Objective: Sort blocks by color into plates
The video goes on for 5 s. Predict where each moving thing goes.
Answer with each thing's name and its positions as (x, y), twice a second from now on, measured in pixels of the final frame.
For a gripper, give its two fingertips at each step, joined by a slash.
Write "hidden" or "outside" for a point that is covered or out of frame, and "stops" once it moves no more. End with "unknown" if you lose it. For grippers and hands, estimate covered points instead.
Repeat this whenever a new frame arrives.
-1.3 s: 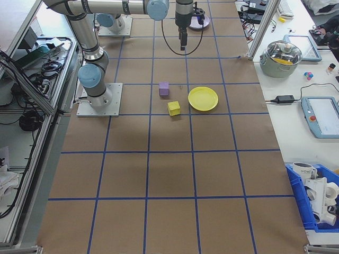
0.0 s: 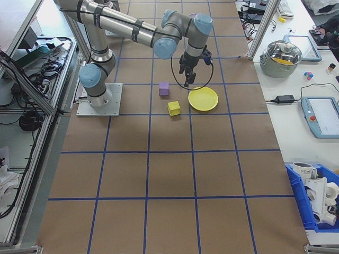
yellow block: (174, 108) (174, 108) (174, 108) (175, 107) (178, 103) (181, 99) (186, 96) (193, 95) (199, 94) stops
robot's right gripper: (181, 74)/(186, 86) (178, 89)/(184, 100) (177, 96)/(183, 108) (173, 101)/(177, 111) (172, 107)/(172, 107) (178, 103)/(178, 103) (190, 91)/(190, 91) (200, 91)/(201, 95) (199, 88)/(202, 99) (190, 80)/(192, 91) (175, 76)/(176, 88)

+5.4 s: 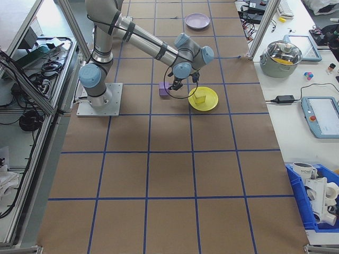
purple block: (164, 89) (164, 89) (164, 88) (168, 77) (172, 65) (174, 49) (173, 37) (173, 37) (175, 38) (177, 41) (179, 43)
robot's right gripper: (169, 77)/(170, 89) (168, 79)/(168, 91) (164, 89)/(164, 89) (163, 88)/(163, 88) (172, 72)/(172, 72) (175, 47)/(175, 47) (174, 38)/(174, 38) (175, 37)/(173, 41) (179, 35)/(175, 45) (183, 31)/(179, 41) (187, 34)/(186, 45)

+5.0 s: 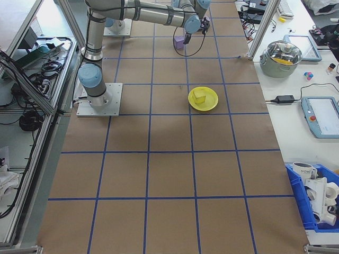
robot's right gripper: (188, 34)/(186, 46) (187, 41)/(189, 51) (181, 38)/(185, 48) (178, 44)/(180, 54) (177, 47)/(179, 57) (177, 44)/(179, 54) stops

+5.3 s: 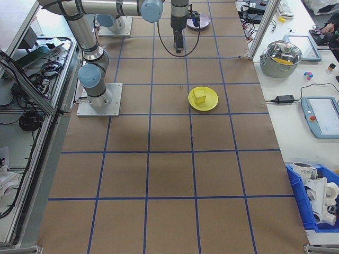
purple block: (179, 43) (179, 43) (179, 43) (179, 43) (179, 43) (179, 43) (179, 43) (179, 43) (179, 43) (188, 32) (197, 20)
robot's left gripper: outside (185, 4)/(187, 11) (180, 20)/(183, 27) (180, 27)/(183, 34) (182, 34)/(186, 41) (179, 37)/(183, 45) (179, 41)/(181, 46) (180, 43)/(181, 45) (179, 41)/(180, 42) (193, 30)/(193, 31) (203, 18)/(203, 19)

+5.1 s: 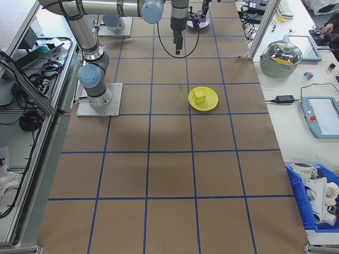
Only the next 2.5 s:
robot's left gripper: (203, 16)/(203, 18) (201, 12)/(201, 13) (201, 13)/(201, 18) (201, 13)/(201, 19) (202, 8)/(202, 15) outside/(200, 0)

